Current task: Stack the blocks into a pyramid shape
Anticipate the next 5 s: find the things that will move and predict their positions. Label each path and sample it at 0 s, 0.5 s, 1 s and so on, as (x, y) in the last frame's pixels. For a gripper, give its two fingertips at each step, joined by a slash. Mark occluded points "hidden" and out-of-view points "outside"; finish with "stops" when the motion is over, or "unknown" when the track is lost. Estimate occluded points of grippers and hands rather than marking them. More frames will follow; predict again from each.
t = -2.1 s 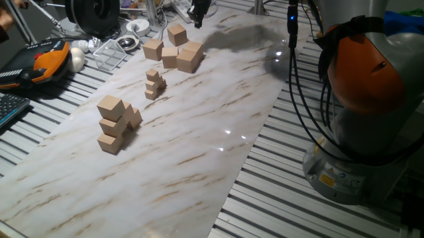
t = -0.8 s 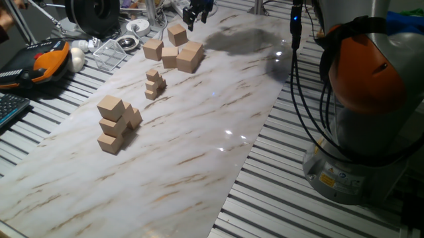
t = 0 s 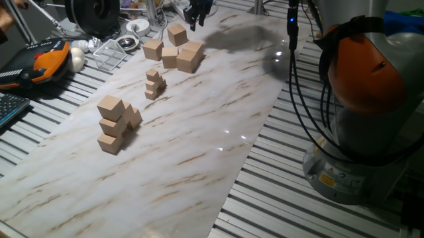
gripper: (192, 30)/(200, 25) (195, 29)/(197, 28) (194, 27)/(194, 27) (186, 26)/(186, 26) (181, 26)/(181, 26) (180, 25)/(180, 25) (175, 26)/(183, 23) (171, 27)/(186, 22) (168, 28)/(187, 22) (168, 30)/(187, 24) (168, 32)/(187, 26)

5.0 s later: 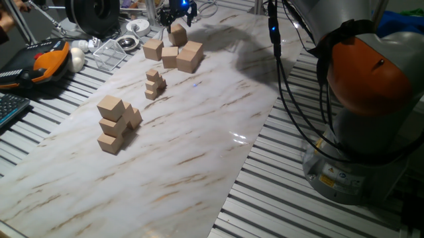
wooden cube: (177, 35) (177, 35) (177, 35) (178, 35) (179, 33) (182, 22) (185, 20) (188, 21) (189, 21) (189, 22) (186, 24)
gripper: (168, 32)/(187, 26) (169, 34)/(187, 28) (169, 36)/(187, 30) (172, 37)/(185, 32) (173, 32)/(185, 28) (174, 23)/(187, 19) (178, 21)/(192, 18) (181, 23)/(195, 20) (181, 23)/(195, 19) (181, 22)/(195, 20) (178, 25)/(193, 24)

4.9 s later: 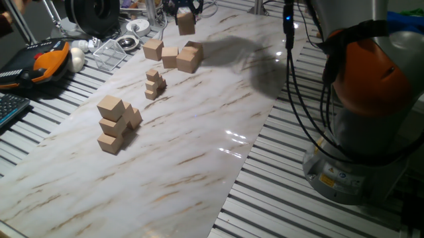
wooden cube: (186, 23) (183, 28) (181, 34) (179, 41) (177, 46) (176, 52) (175, 55) (175, 58) (175, 60) (176, 61) (177, 63)
gripper: (178, 23)/(193, 22) (175, 28)/(190, 28) (172, 32)/(187, 34) (171, 38)/(185, 41) (169, 44)/(183, 48) (168, 49)/(182, 53) (167, 53)/(181, 57) (167, 55)/(181, 59) (167, 57)/(181, 61) (168, 59)/(182, 64) (169, 61)/(182, 66)

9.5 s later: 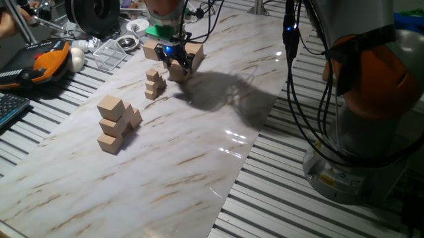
gripper: (171, 68)/(184, 73) (171, 68)/(184, 73) (171, 68)/(184, 73) (169, 67)/(186, 73) (169, 66)/(186, 72) (166, 62)/(187, 68) (164, 59)/(186, 65) (167, 62)/(183, 65) (172, 64)/(178, 65) (174, 66)/(174, 66) (174, 67)/(174, 67)

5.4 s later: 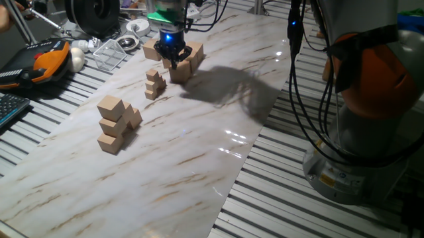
gripper: (174, 67)/(174, 67) (174, 67)/(174, 67) (172, 68)/(172, 68) (172, 72)/(172, 72) stops

